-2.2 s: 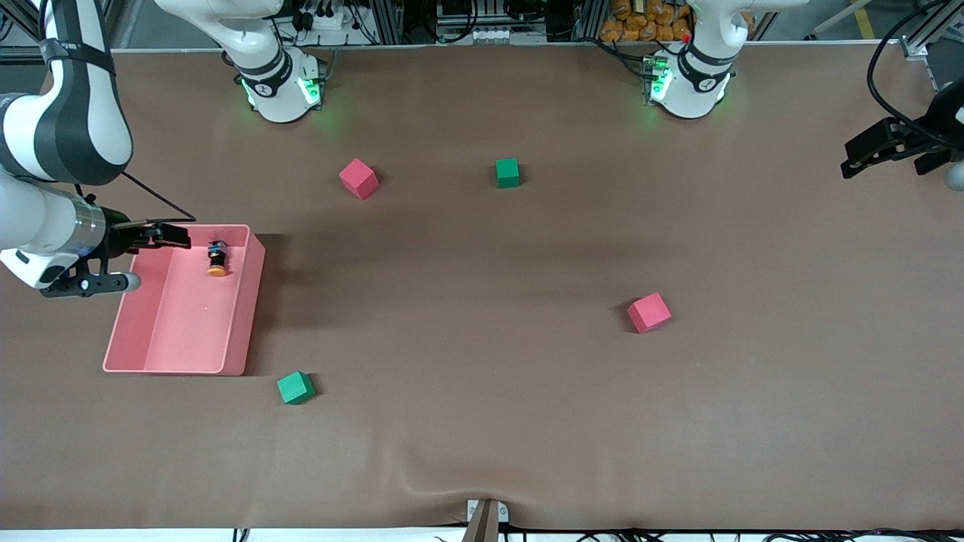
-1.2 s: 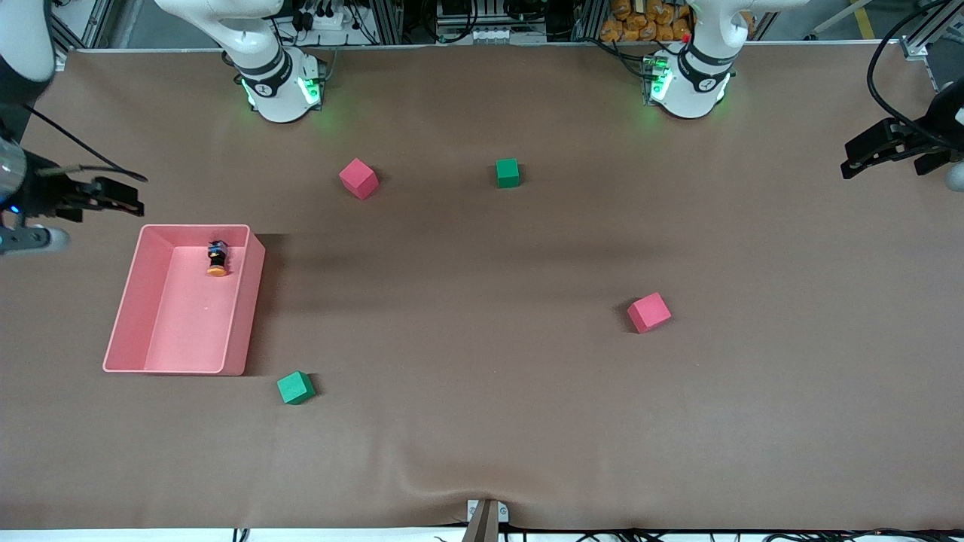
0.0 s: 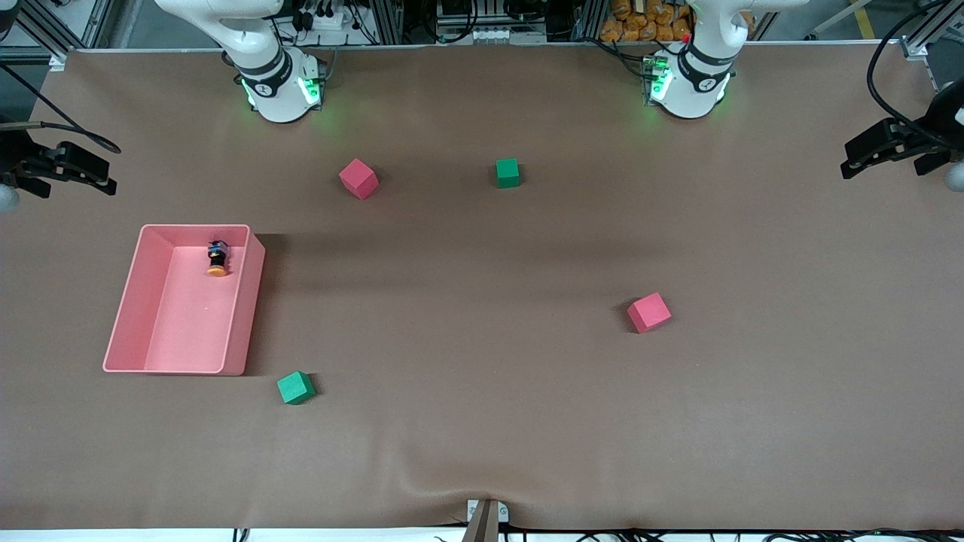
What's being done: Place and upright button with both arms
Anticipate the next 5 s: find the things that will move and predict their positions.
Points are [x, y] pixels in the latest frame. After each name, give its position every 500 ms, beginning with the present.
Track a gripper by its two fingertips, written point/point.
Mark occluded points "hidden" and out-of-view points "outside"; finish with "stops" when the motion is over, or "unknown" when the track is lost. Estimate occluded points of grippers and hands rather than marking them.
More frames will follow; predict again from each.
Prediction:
robot's right gripper: [52, 192]/[112, 189] [79, 197]/[134, 195] [108, 208]/[159, 207] [144, 223]/[190, 222] [155, 233]/[199, 232] [169, 235]/[211, 235] [180, 249]/[219, 250] [185, 262]/[222, 262] [194, 263]/[230, 263] stops

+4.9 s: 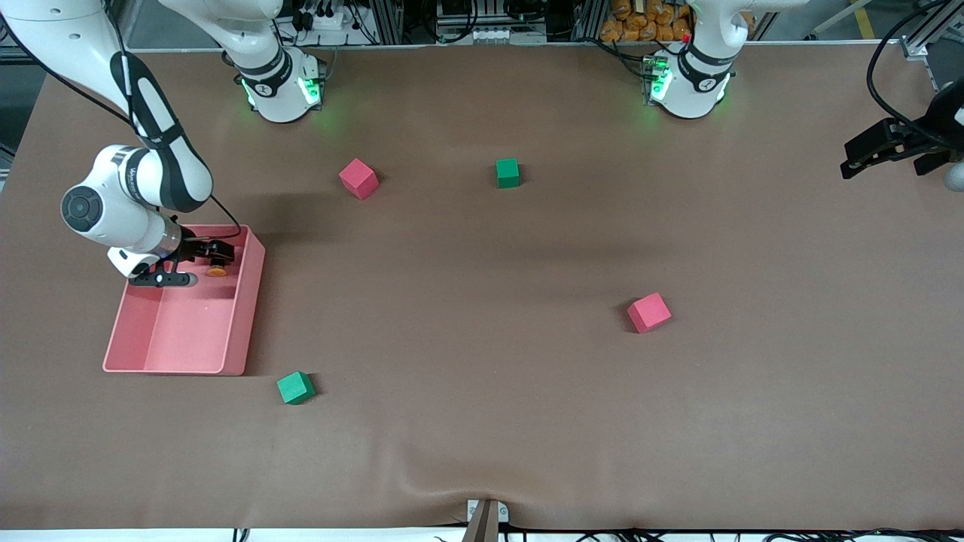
black push button with orange cap: [217, 259] [217, 259] [208, 268] [200, 277] [219, 285] [336, 288] [425, 290] [485, 293] [494, 296] stops
robot's left gripper: [846, 173]/[915, 169] [846, 173]/[915, 169] [846, 173]/[915, 169] [846, 173]/[915, 169] [846, 173]/[915, 169] [846, 173]/[914, 169] [842, 173]/[910, 169] [841, 174]/[908, 170] [822, 188]/[887, 186] [789, 205]/[849, 205] [732, 215]/[788, 216]
robot's right gripper: [193, 257]/[229, 257] [194, 247]/[229, 246] [209, 249]/[221, 249] [199, 260]/[212, 259] [202, 277]/[217, 273] [311, 284]/[326, 275] [427, 277]/[442, 272] [479, 282]/[493, 280] [465, 283]/[505, 282] [394, 286]/[440, 291] [305, 275]/[354, 282]

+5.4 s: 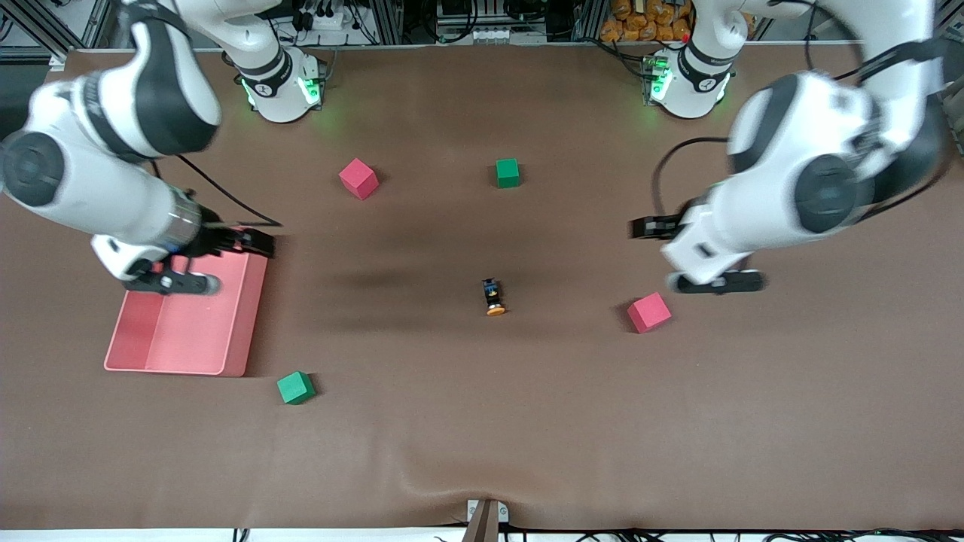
robot's left gripper: [641, 233]/[693, 232] [534, 260]/[580, 255] [495, 275]/[538, 268] [485, 274]/[527, 267] [481, 279]/[521, 271] [485, 290]/[523, 280] [477, 298]/[514, 288] [477, 296]/[512, 287] [479, 296]/[511, 287] [482, 295]/[508, 289] [486, 297]/[499, 294]
robot's right gripper: [222, 251]/[270, 252] [158, 222]/[206, 222] [96, 213]/[149, 207] [64, 199]/[124, 191] [70, 198]/[132, 191] [54, 190]/[118, 183] [45, 185]/[109, 180] [26, 167]/[88, 168] [29, 169]/[91, 171] stops

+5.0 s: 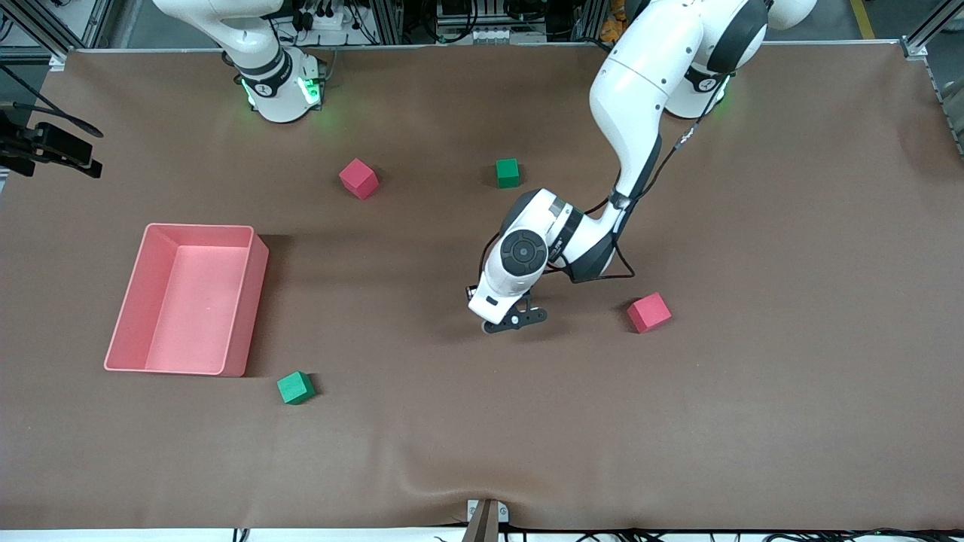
black push button with orange cap: hidden [488, 303] [472, 283] [466, 260] [482, 254] [491, 256] stops
robot's left gripper: [486, 297]/[499, 294] [481, 303]/[496, 300] [451, 275]/[464, 270] [466, 262]/[478, 255] [480, 259]/[491, 251] [486, 261]/[497, 253] [489, 264]/[500, 257] [490, 269]/[505, 260] [469, 267]/[503, 248] [455, 236]/[490, 215] [469, 232]/[511, 209]

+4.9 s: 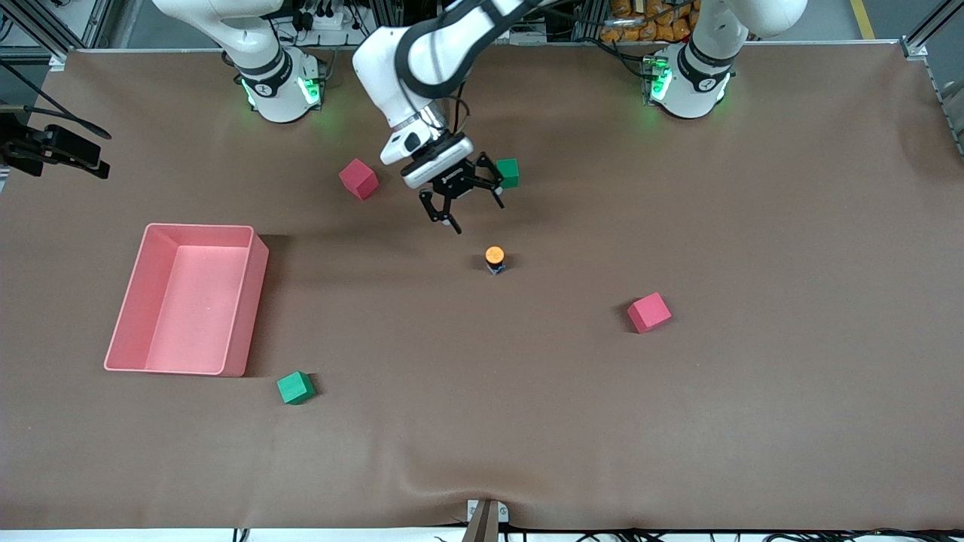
robot's left gripper: [462, 232]/[501, 209] [500, 231]/[549, 209] [581, 231]/[640, 215] [690, 208]/[755, 197] [771, 191]/[838, 184] [777, 193]/[844, 187] [810, 194]/[874, 188] [798, 162]/[863, 157] [797, 155]/[861, 150] [821, 179]/[885, 175] [826, 181]/[889, 177]
robot's right gripper: [44, 170]/[105, 172] [45, 170]/[107, 172] [50, 171]/[111, 172] [53, 171]/[115, 172] [56, 173]/[117, 174] [57, 174]/[118, 175] [59, 175]/[120, 175] [61, 177]/[122, 177] [61, 177]/[122, 177] [39, 176]/[100, 179] [14, 166]/[74, 173]

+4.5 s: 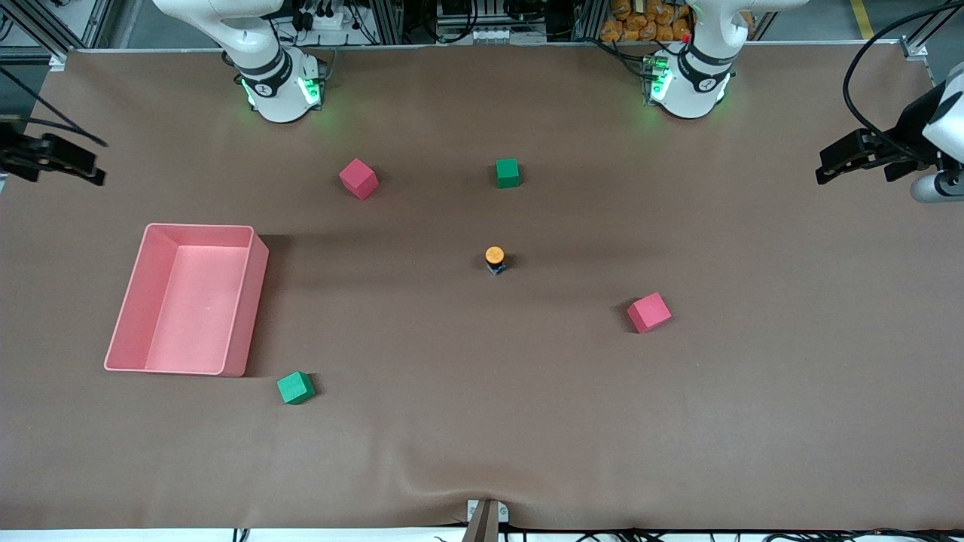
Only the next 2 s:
robot's right gripper: [40, 176]/[100, 179] [14, 166]/[74, 173] stops

